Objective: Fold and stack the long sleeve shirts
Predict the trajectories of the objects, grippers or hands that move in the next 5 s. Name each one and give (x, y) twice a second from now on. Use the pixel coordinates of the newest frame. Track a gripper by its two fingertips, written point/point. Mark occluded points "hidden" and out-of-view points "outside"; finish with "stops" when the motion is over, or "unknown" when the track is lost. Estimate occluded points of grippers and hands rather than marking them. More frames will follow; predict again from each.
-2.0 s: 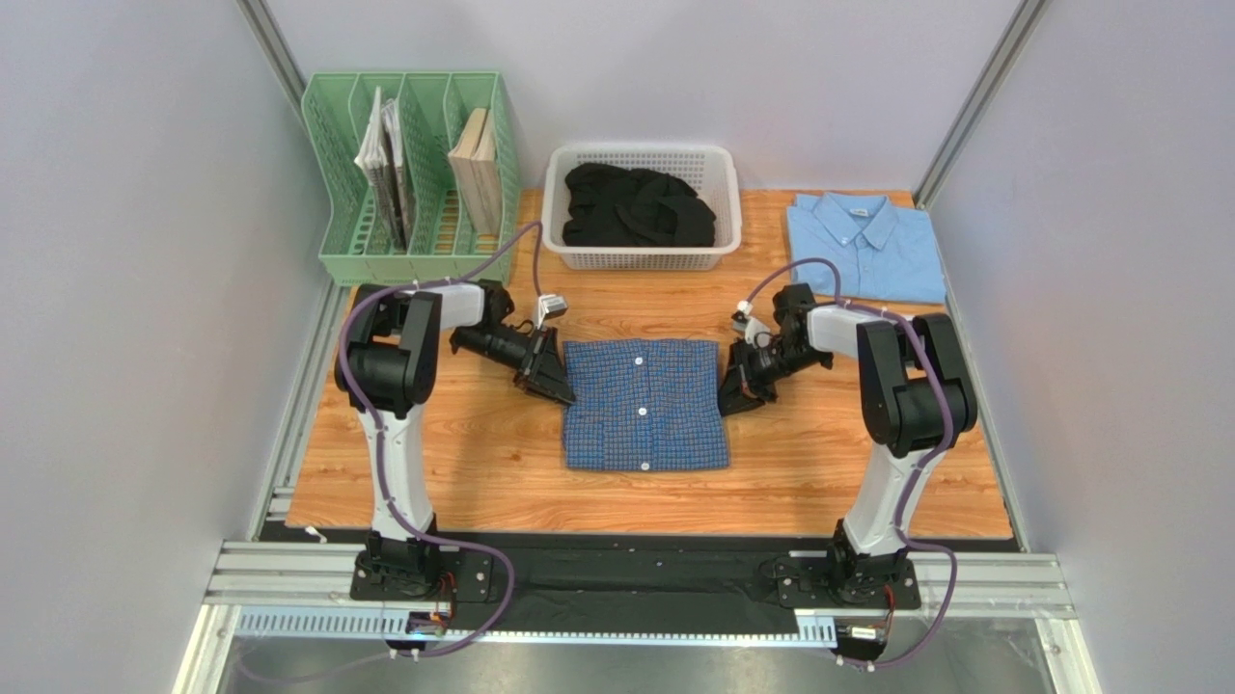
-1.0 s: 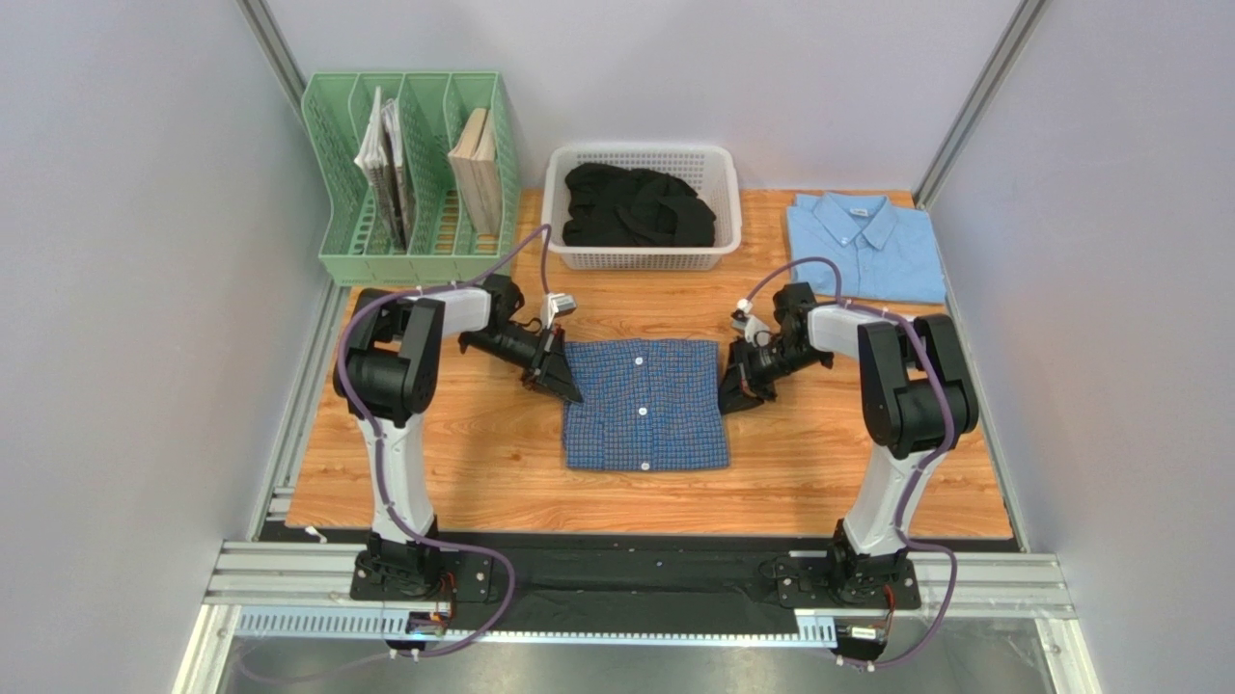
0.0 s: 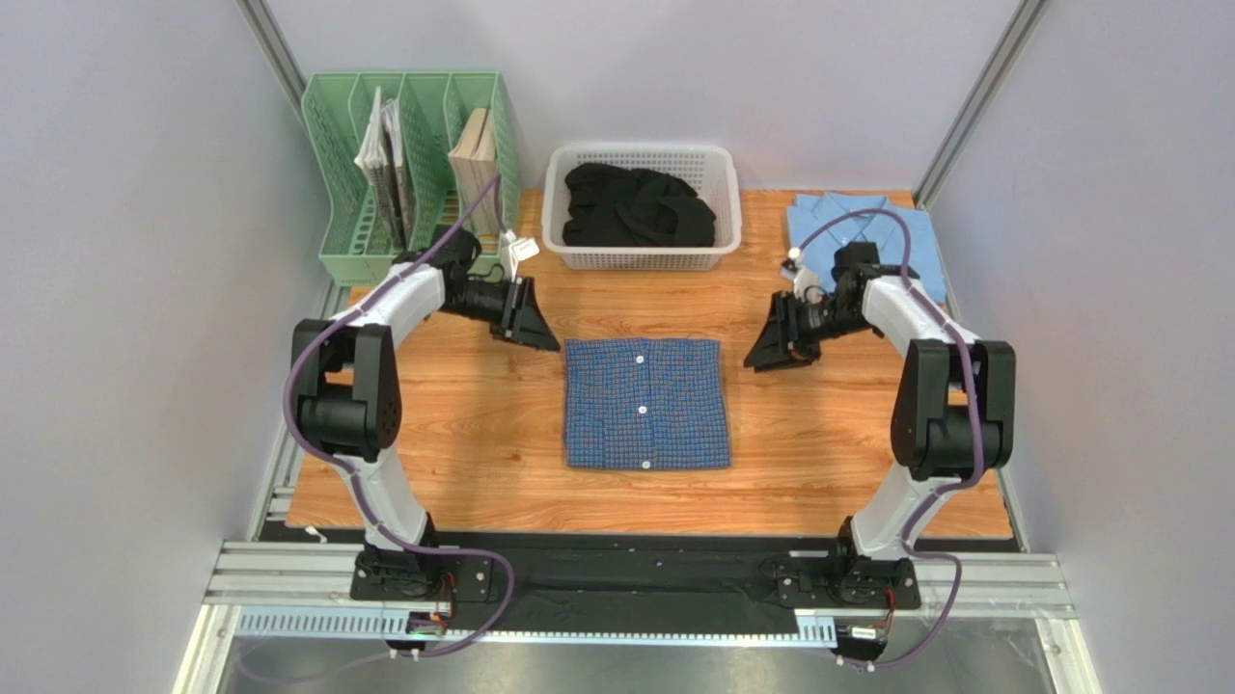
dark blue checked shirt: (645, 405) (645, 403) (645, 399) (643, 396) (639, 390) (642, 395) (648, 401) (649, 410) (652, 445) (651, 446) (633, 465)
robot's left gripper: (555, 349)/(562, 350) (592, 359)/(602, 355) (588, 329)/(606, 332) (629, 364)/(648, 343) (607, 356)/(626, 338) (616, 429)/(636, 408) (578, 340)/(602, 355) (551, 323)/(568, 339) stops
robot's right gripper: (742, 365)/(750, 369) (678, 358)/(685, 364) (677, 325)/(693, 342) (632, 335)/(649, 357) (638, 347)/(654, 370) (643, 406)/(657, 428) (657, 352)/(673, 348) (671, 365)/(684, 357) (699, 417)/(723, 410) (683, 383)/(710, 385) (664, 421)/(673, 426)

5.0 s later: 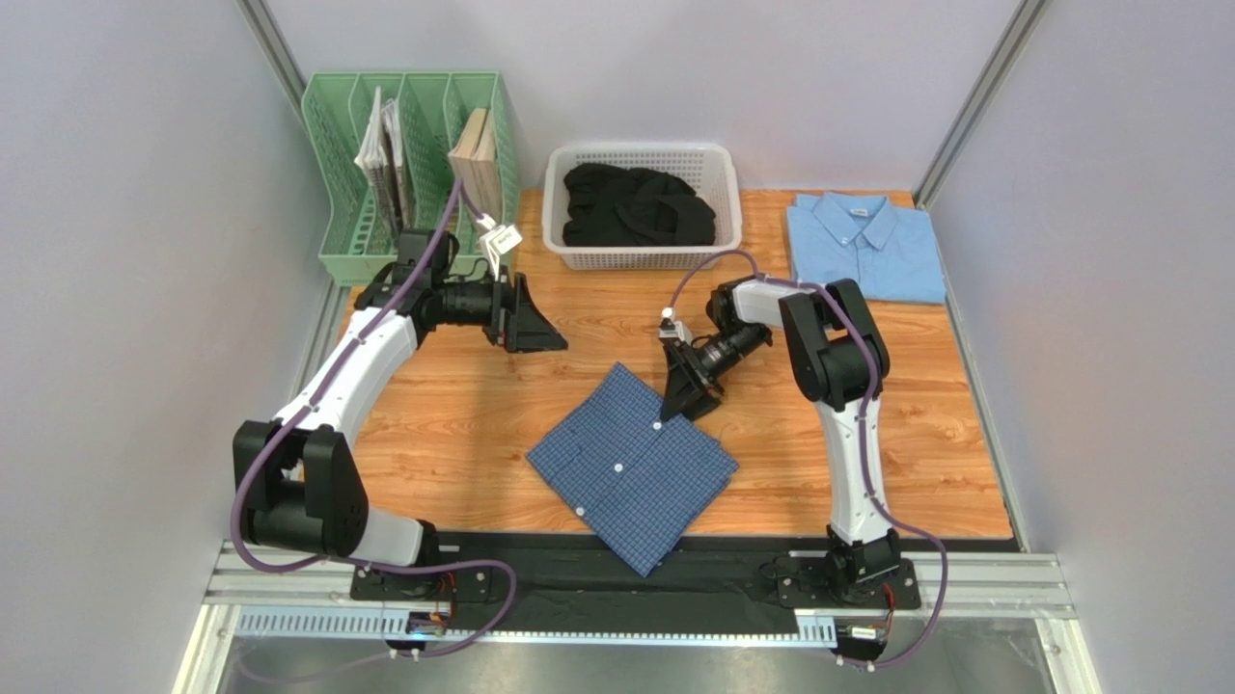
dark blue checked shirt: (633, 467) (644, 438) (682, 398) (734, 356) (687, 379) (666, 404) (666, 407) (680, 394) (685, 388) (681, 394) (646, 415)
robot's left gripper: (550, 332)/(567, 343) (544, 329)/(562, 338) (544, 331)/(562, 339) (542, 331)/(559, 339) (521, 335)/(538, 339) (482, 354)/(501, 347) (536, 419)/(551, 398) (597, 391)/(604, 386) (559, 331)/(583, 326) (544, 356)/(565, 345) (529, 366)/(549, 357)
robot's right gripper: (663, 419)/(674, 427) (678, 393)/(678, 393) (709, 358)/(709, 358) (775, 298)/(775, 298) (652, 396)/(652, 396) (580, 465)/(604, 420) (692, 337)/(706, 332) (696, 447)/(702, 445) (690, 355)/(700, 349) (708, 440)/(718, 433) (637, 376)/(647, 367)

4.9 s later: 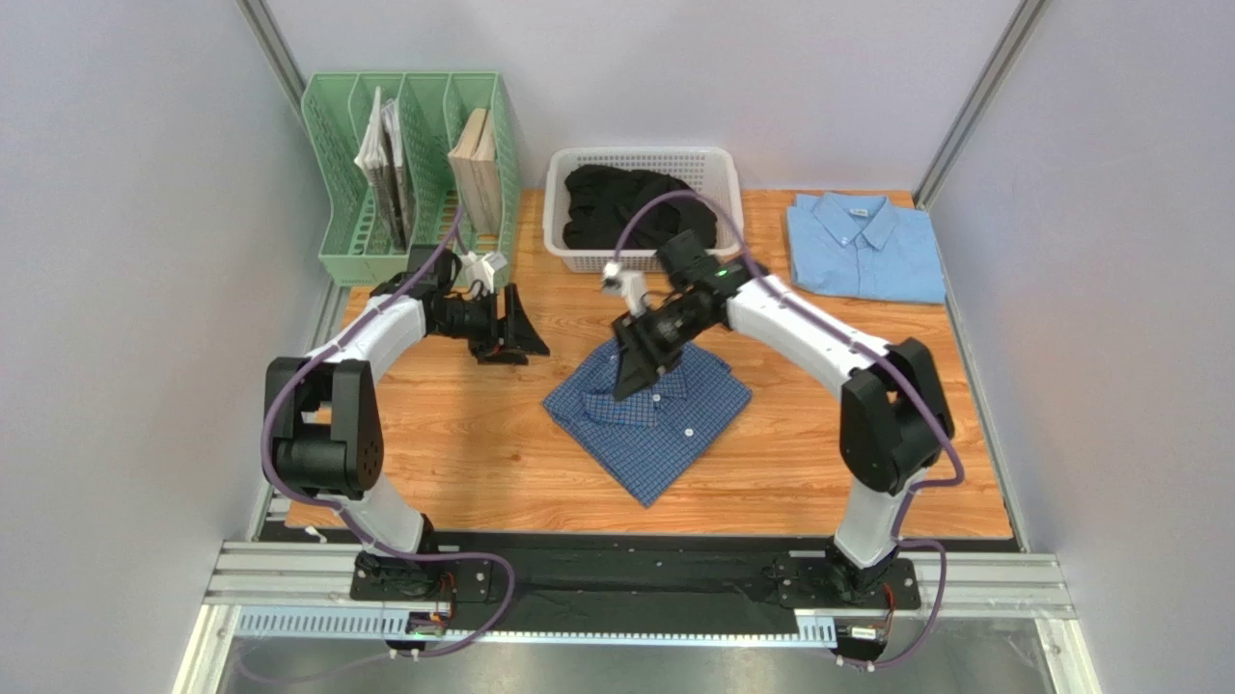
dark blue checked shirt: (646, 413) (641, 437) (620, 479) (619, 480) (619, 480) (617, 470) (612, 438) (613, 430) stops
robot's left gripper: (528, 360)/(549, 352) (553, 388)/(566, 385) (550, 377)/(560, 377) (558, 410)/(564, 425) (653, 417)/(650, 449) (659, 434)/(659, 457) (647, 380)/(650, 401) (644, 365)/(647, 394) (655, 367)/(656, 399) (665, 379)/(666, 410) (668, 396)/(668, 396)
robot's right gripper: (616, 399)/(627, 390) (666, 439)/(677, 434) (646, 435)/(661, 423) (689, 419)/(706, 415) (713, 446)/(725, 451) (687, 445)/(690, 447) (668, 410)/(672, 413) (674, 412)/(684, 421) (692, 408)/(702, 418) (694, 412)/(704, 423) (696, 421)/(696, 421)

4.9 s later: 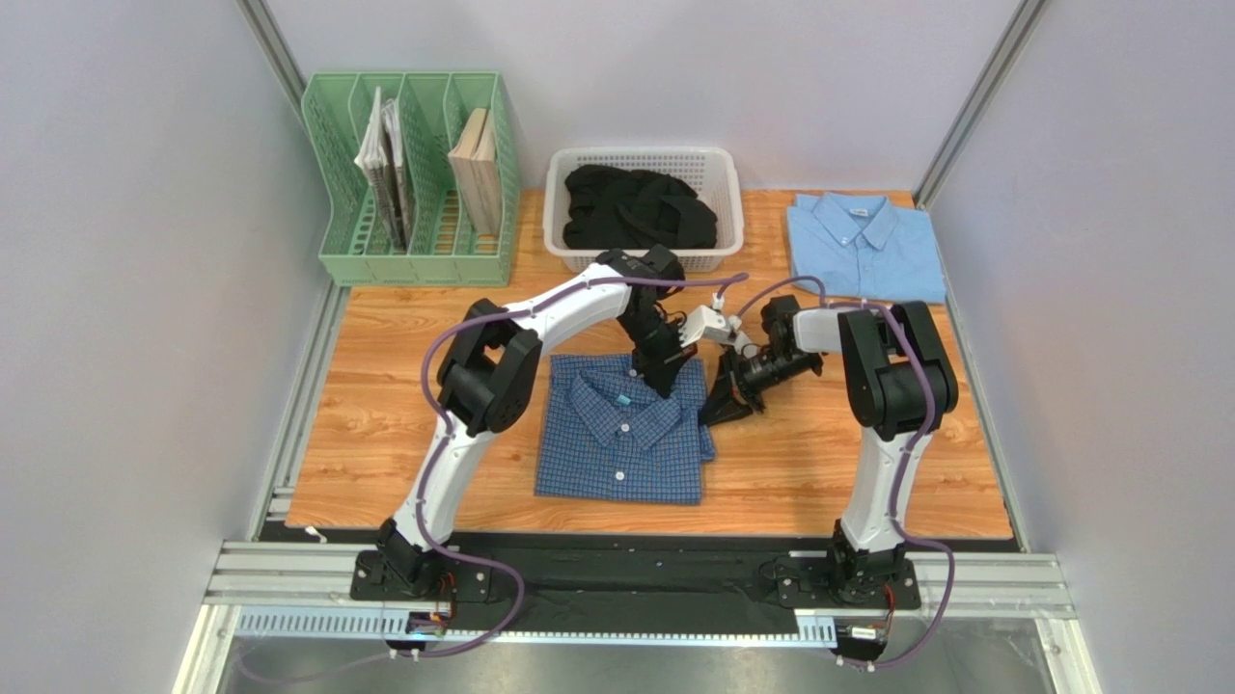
dark blue checked shirt: (621, 430) (614, 413) (612, 399) (610, 389) (613, 391) (614, 391) (614, 391) (614, 391) (623, 378) stops
robot's left gripper: (669, 397)/(669, 397) (644, 364)/(644, 364) (651, 343)/(651, 343) (653, 326)/(653, 326) (582, 316)/(597, 330) (557, 335)/(569, 342) (548, 346)/(561, 352) (555, 344)/(555, 344) (556, 341)/(556, 341) (525, 273)/(555, 309) (636, 358)/(637, 382)
robot's right gripper: (697, 424)/(697, 424) (683, 403)/(690, 409) (685, 420)/(685, 420) (678, 420)/(681, 422) (710, 414)/(721, 419) (690, 353)/(703, 356) (680, 361)/(692, 364) (688, 355)/(688, 355) (698, 355)/(698, 355) (701, 329)/(734, 333) (724, 361)/(754, 387)

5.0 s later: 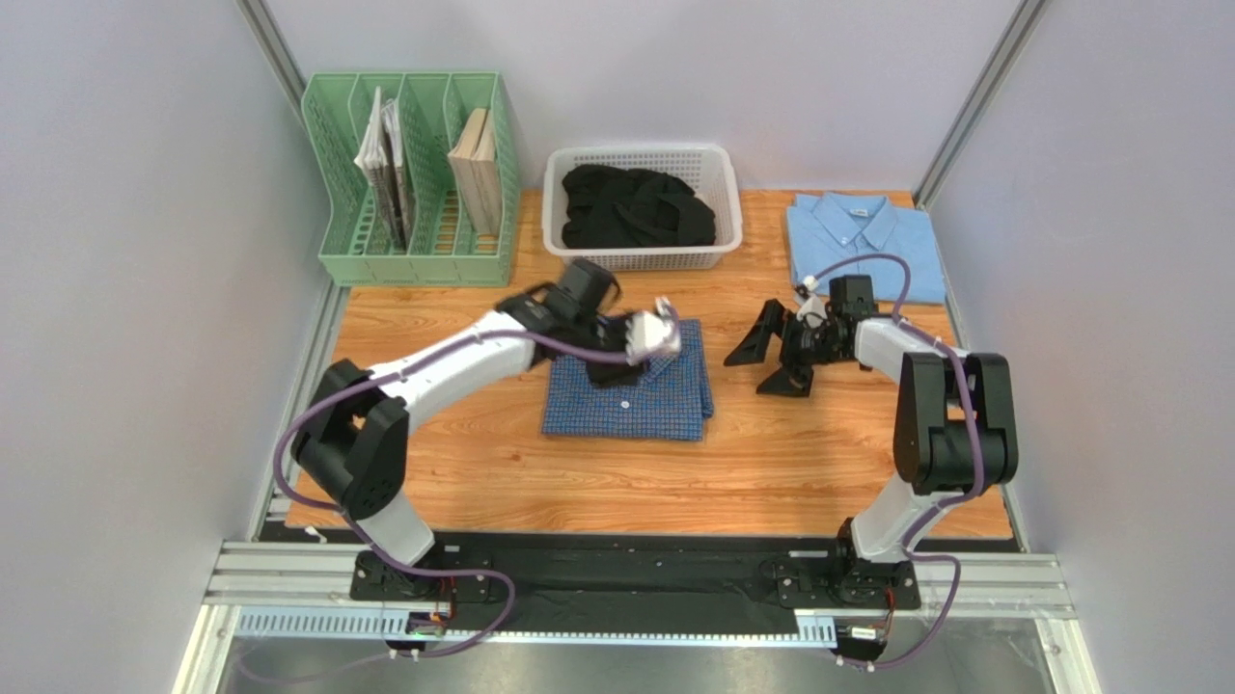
dark blue checked shirt: (625, 378) (625, 378) (626, 378) (627, 378) (627, 379) (627, 380) (653, 381) (754, 360) (793, 309) (800, 248) (818, 218)
robot's left gripper: (636, 358)/(637, 382) (692, 408)/(682, 437) (686, 411)/(674, 449) (692, 427)/(682, 462) (687, 447)/(687, 447) (697, 426)/(697, 426) (699, 419)/(698, 430) (631, 352)/(638, 406) (608, 368)/(616, 420) (602, 370)/(610, 422) (577, 385)/(588, 437)
robot's right gripper: (724, 361)/(754, 387) (716, 365)/(737, 401) (705, 365)/(722, 401) (706, 366)/(723, 402) (699, 368)/(715, 403) (684, 365)/(700, 397) (685, 398)/(686, 398) (820, 365)/(820, 365) (835, 308)/(836, 308) (837, 243)/(838, 243) (845, 201)/(846, 201)

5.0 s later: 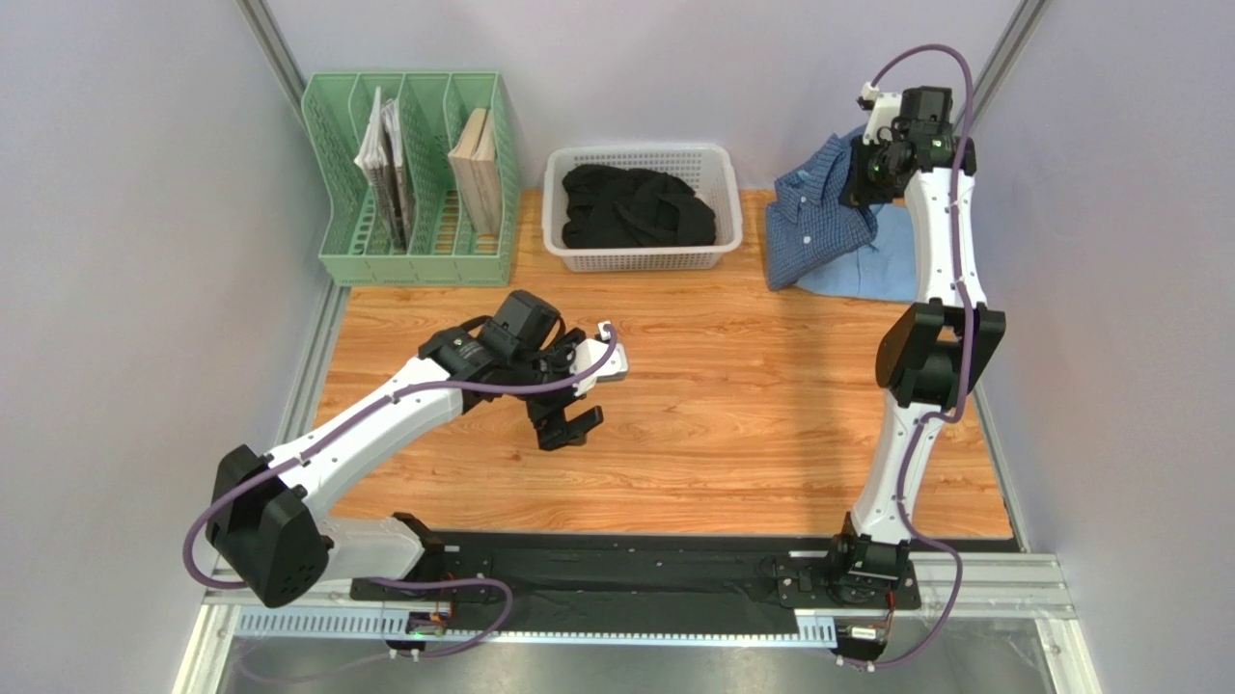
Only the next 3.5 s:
dark blue checked shirt: (820, 216) (830, 219) (836, 229) (843, 237) (851, 239) stops
robot's left gripper: (574, 389)/(585, 441) (571, 391)/(582, 442) (568, 399)/(578, 450) (563, 407)/(574, 456) (558, 402)/(574, 448) (556, 388)/(574, 430) (548, 385)/(569, 422) (513, 296)/(546, 314)
robot's right gripper: (847, 201)/(848, 201) (856, 207)/(856, 207) (882, 207)/(882, 207) (890, 236)/(892, 235) (901, 220)/(937, 219) (897, 204)/(903, 204) (912, 255)/(923, 257) (914, 211)/(963, 220)

